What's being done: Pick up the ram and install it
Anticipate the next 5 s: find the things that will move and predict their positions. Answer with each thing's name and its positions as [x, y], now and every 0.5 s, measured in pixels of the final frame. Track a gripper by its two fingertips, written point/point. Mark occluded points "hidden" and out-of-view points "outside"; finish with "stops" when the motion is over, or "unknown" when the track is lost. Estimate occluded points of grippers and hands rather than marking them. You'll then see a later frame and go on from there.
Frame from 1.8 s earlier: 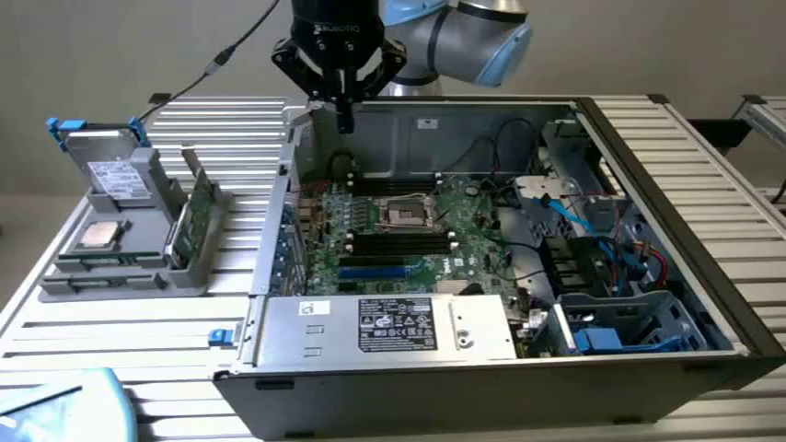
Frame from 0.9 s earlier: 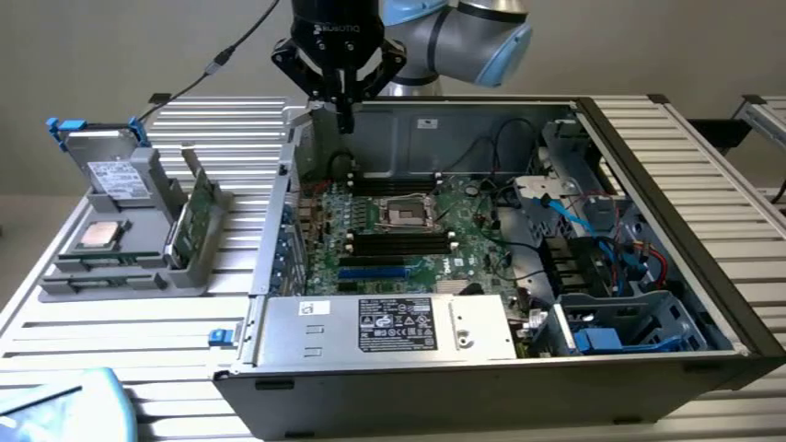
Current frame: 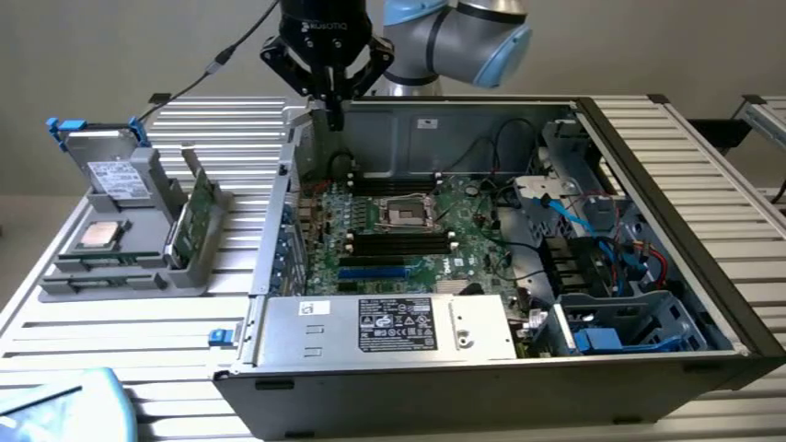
gripper: [338, 125]/[337, 124] [322, 121]/[321, 121] [304, 118]/[304, 118] [285, 116]/[284, 116] [265, 116]/[265, 116] [246, 116]/[246, 116] [228, 118]/[227, 117] [208, 119]/[208, 119] [188, 120]/[188, 120] [168, 119]/[168, 119] [149, 118]/[148, 118]

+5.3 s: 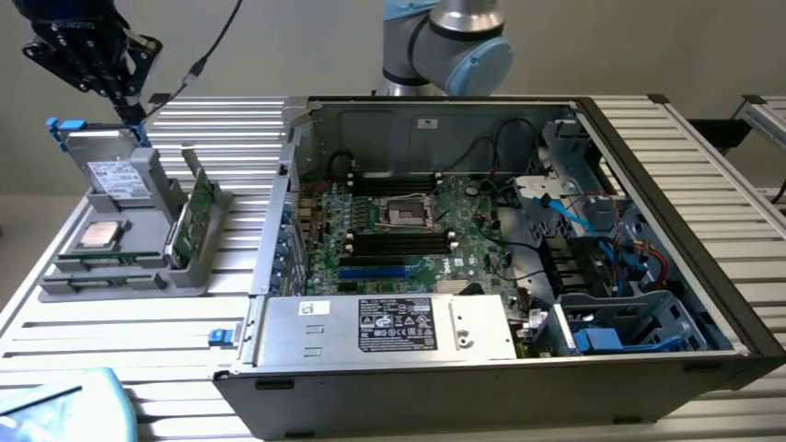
gripper: [136, 118]/[136, 118] [117, 118]/[116, 118] [96, 115]/[95, 115] [83, 113]/[83, 113] [77, 115]/[77, 115] [65, 118]/[65, 118] [57, 118]/[57, 118] [54, 119]/[54, 119] [51, 121]/[51, 121] [47, 125]/[46, 125] [47, 128]/[46, 128]

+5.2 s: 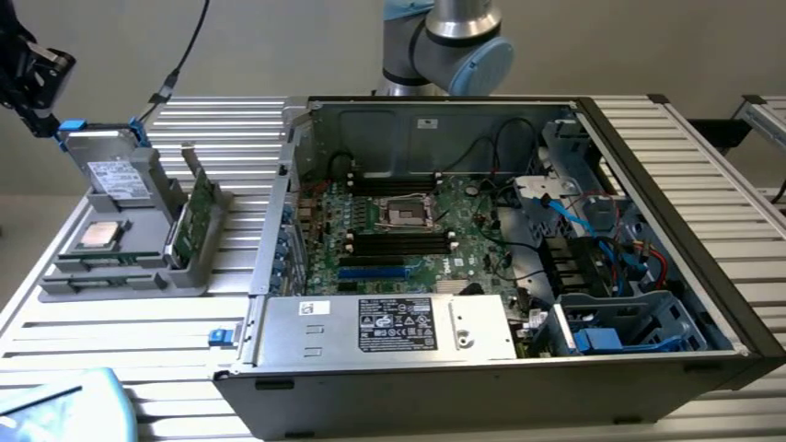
gripper: [47, 128]/[47, 128] [47, 128]/[47, 128] [47, 128]/[47, 128] [47, 128]/[47, 128] [46, 129]/[45, 129] [43, 130]/[42, 130] [40, 132]/[40, 132] [38, 133]/[37, 133] [36, 134]/[35, 134] stops

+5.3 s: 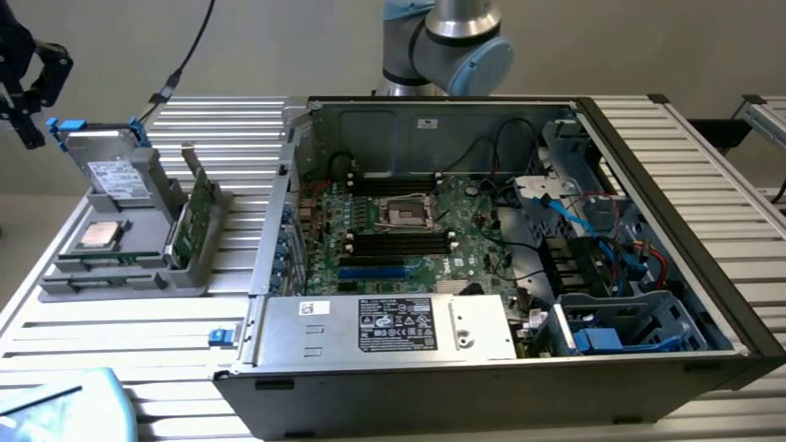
gripper: [34, 139]/[33, 140] [37, 142]/[36, 142] [38, 145]/[37, 145] [40, 148]/[40, 148] [42, 150]/[41, 150] [43, 152]/[43, 153] [44, 155]/[44, 155] [45, 158]/[45, 158] [46, 160]/[46, 160] stops

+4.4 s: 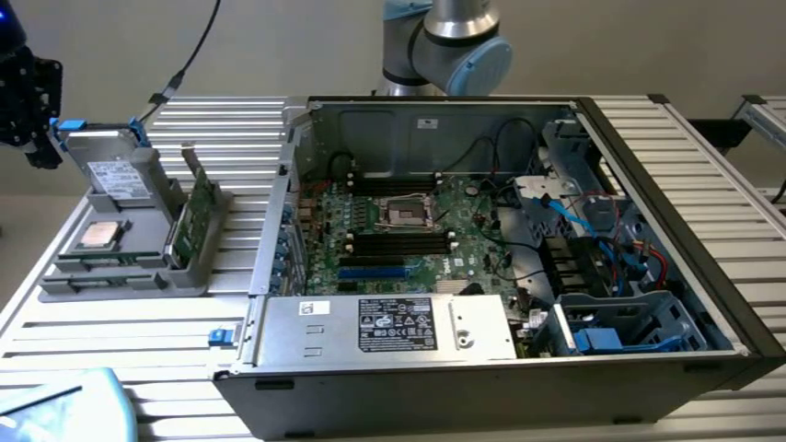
gripper: [48, 162]/[47, 163] [49, 164]/[49, 165] [50, 165]/[50, 165] [51, 163]/[48, 167] [55, 159]/[44, 171] [55, 164]/[44, 176] [56, 170]/[46, 182] [60, 175]/[50, 186] [63, 179]/[54, 191] [64, 184]/[55, 196] [66, 190]/[58, 202]

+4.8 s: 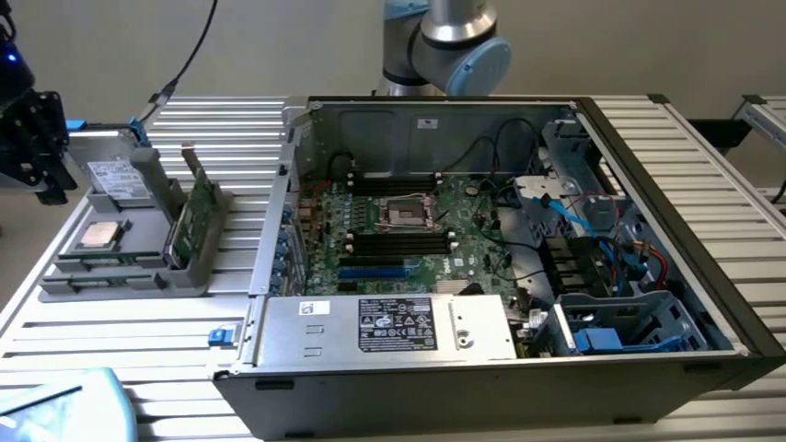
gripper: [64, 188]/[56, 201] [71, 189]/[62, 202] [74, 188]/[66, 201] [74, 188]/[67, 201] [71, 190]/[63, 204] [74, 195]/[67, 209] [74, 199]/[67, 213] [69, 201]/[62, 215] [70, 205]/[64, 219] [66, 207]/[59, 221] [66, 212]/[58, 226]

